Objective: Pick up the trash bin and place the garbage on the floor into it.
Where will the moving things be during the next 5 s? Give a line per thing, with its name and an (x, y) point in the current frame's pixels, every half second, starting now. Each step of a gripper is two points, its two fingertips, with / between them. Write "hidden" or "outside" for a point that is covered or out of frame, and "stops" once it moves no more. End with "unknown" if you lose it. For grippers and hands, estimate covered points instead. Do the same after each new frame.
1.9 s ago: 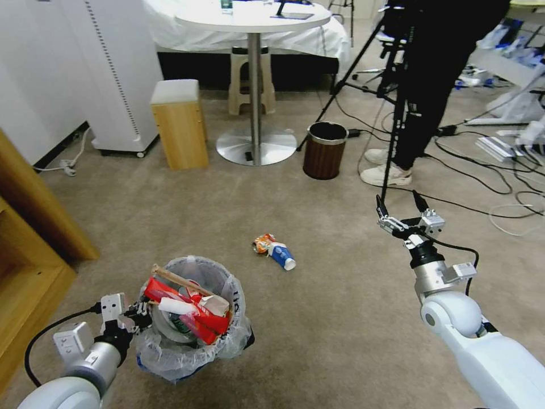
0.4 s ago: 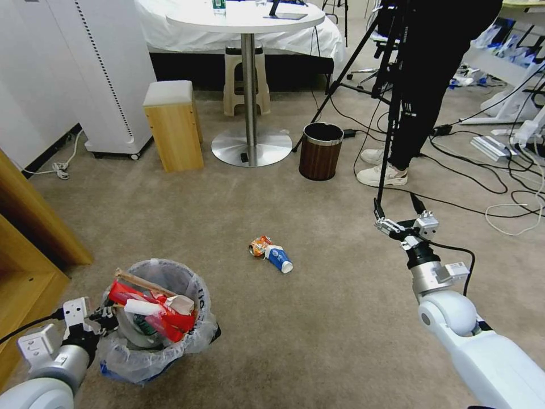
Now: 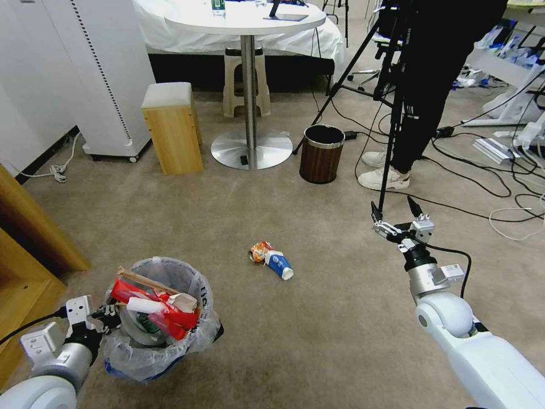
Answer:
trash bin with plastic liner: (162, 320) (163, 318) (164, 317) (168, 317) (175, 317) (179, 315) (181, 315) (181, 315) stops
blue and white paper cup: (278, 264) (280, 281) (281, 297) (282, 307) (282, 308) (282, 308) (282, 308) (282, 307) (283, 307) (284, 307) (290, 302)
crushed orange can: (261, 251) (261, 267) (261, 281) (261, 290) stops
robot's left gripper: (120, 298)/(121, 298) (121, 296)/(121, 296) (121, 295)/(121, 295) (126, 296)/(126, 296) (133, 294)/(133, 294) (136, 294)/(137, 294) (138, 294)/(138, 294) (137, 291)/(137, 290) stops
robot's right gripper: (409, 198)/(373, 204) (405, 197)/(369, 203) (400, 198)/(365, 205) (398, 204)/(363, 211) (348, 232)/(324, 236) (315, 262)/(294, 265) (290, 295)/(268, 295) (300, 302)/(276, 303) (304, 313)/(277, 316) (311, 311)/(289, 315) (310, 304)/(291, 308)

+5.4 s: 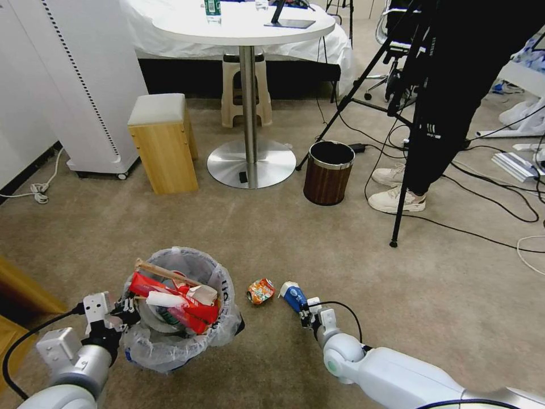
trash bin with plastic liner: (183, 309) (179, 313) (177, 318) (178, 319) (178, 318) (178, 319) (177, 324) (176, 325) (177, 325) (179, 325) (183, 329)
blue and white paper cup: (295, 298) (286, 277) (266, 256) (216, 249) (190, 264) (185, 287) (185, 298) (192, 306) (196, 310) (198, 310) (201, 314)
robot's left gripper: (138, 289)/(139, 288) (136, 293)/(136, 293) (134, 297)/(135, 297) (136, 296)/(136, 296) (136, 295)/(136, 295) (137, 297)/(137, 297) (136, 299)/(137, 299) (135, 299)/(136, 299) (135, 302)/(135, 302) (138, 303)/(138, 303) (143, 305)/(143, 305)
robot's right gripper: (308, 304)/(301, 306) (298, 288)/(297, 288) (283, 267)/(282, 268) (235, 251)/(234, 252) (205, 278)/(204, 280) (207, 294)/(206, 296) (202, 305)/(202, 307) (208, 307)/(205, 315) (215, 277)/(200, 306) (289, 225)/(263, 233) (306, 258)/(280, 260)

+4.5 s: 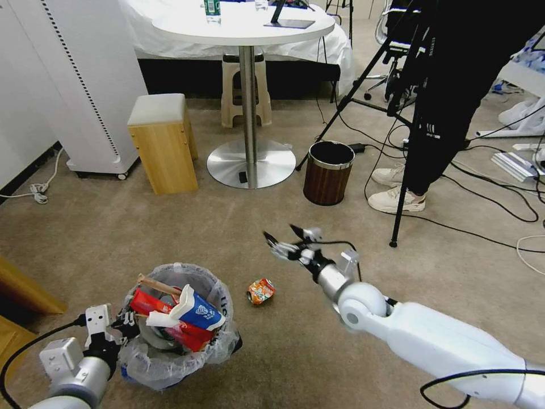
trash bin with plastic liner: (179, 325) (183, 329) (184, 329) (184, 328) (185, 328) (187, 327) (190, 325) (193, 323) stops
blue and white paper cup: (198, 310) (201, 314) (201, 313) (202, 312) (202, 312) (203, 311) (205, 310) (209, 308) stops
robot's left gripper: (138, 303)/(138, 303) (143, 305)/(143, 305) (144, 306)/(144, 306) (142, 305)/(142, 304) (143, 304)/(143, 304) (143, 303)/(143, 303) (146, 301)/(146, 301) (149, 299)/(149, 299) stops
robot's right gripper: (289, 225)/(263, 233) (306, 258)/(280, 260) (300, 258)/(280, 255) (279, 279)/(259, 277) (274, 294)/(257, 292) (283, 302)/(266, 300) (277, 293)/(262, 292) (281, 289)/(266, 288) (281, 285)/(266, 284) (278, 285)/(264, 286) (285, 283)/(271, 285)

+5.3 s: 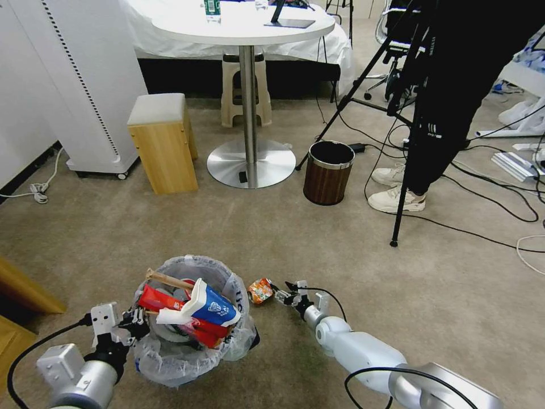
trash bin with plastic liner: (195, 320) (195, 318) (195, 318) (191, 320) (189, 327) (188, 328) (187, 327) (186, 325) (187, 327) (186, 335) (178, 338)
blue and white paper cup: (211, 306) (210, 303) (210, 303) (206, 305) (203, 311) (203, 313) (200, 318) (198, 324) (196, 327) (197, 333) (193, 334)
crushed orange can: (261, 291) (261, 291) (263, 289) (264, 280) (261, 264) (220, 250) (199, 269) (186, 296) (189, 296) (198, 304) (195, 307)
robot's left gripper: (150, 297)/(150, 297) (149, 294)/(150, 294) (150, 294)/(150, 294) (147, 296)/(147, 296) (146, 304)/(146, 304) (145, 305)/(145, 305) (147, 301)/(148, 301) (146, 299)/(146, 299) (146, 301)/(146, 301) (146, 308)/(146, 308) (142, 312)/(143, 312)
robot's right gripper: (287, 283)/(272, 285) (280, 285)/(267, 289) (276, 290)/(275, 290) (271, 287)/(269, 288) (279, 268)/(278, 269) (249, 249)/(248, 251) (209, 279)/(207, 281) (208, 295)/(206, 297) (212, 292)/(204, 299) (220, 286)/(197, 306) (229, 269)/(203, 287)

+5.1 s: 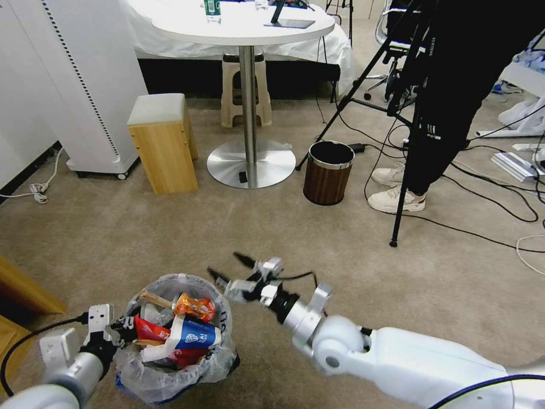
trash bin with plastic liner: (176, 338) (158, 339) (155, 334) (151, 325) stops
blue and white paper cup: (192, 334) (173, 330) (165, 324) (156, 312) (150, 311) (159, 310) stops
crushed orange can: (194, 308) (175, 304) (164, 300) (152, 289) (145, 287) (154, 285) stops
robot's left gripper: (141, 311)/(141, 311) (124, 311)/(125, 311) (117, 316)/(118, 316) (106, 315)/(112, 313) (91, 312)/(119, 305) (78, 291)/(118, 283) (66, 258)/(111, 248) (57, 256)/(109, 245) (75, 284)/(128, 276) (81, 291)/(133, 286) (85, 293)/(136, 289)
robot's right gripper: (237, 255)/(211, 270) (276, 222)/(252, 231) (290, 219)/(266, 228) (301, 221)/(278, 229) (295, 223)/(272, 232) (297, 219)/(274, 227) (332, 198)/(304, 200) (439, 160)/(403, 153) (436, 213)/(398, 207) (418, 255)/(382, 250) (426, 247)/(387, 242)

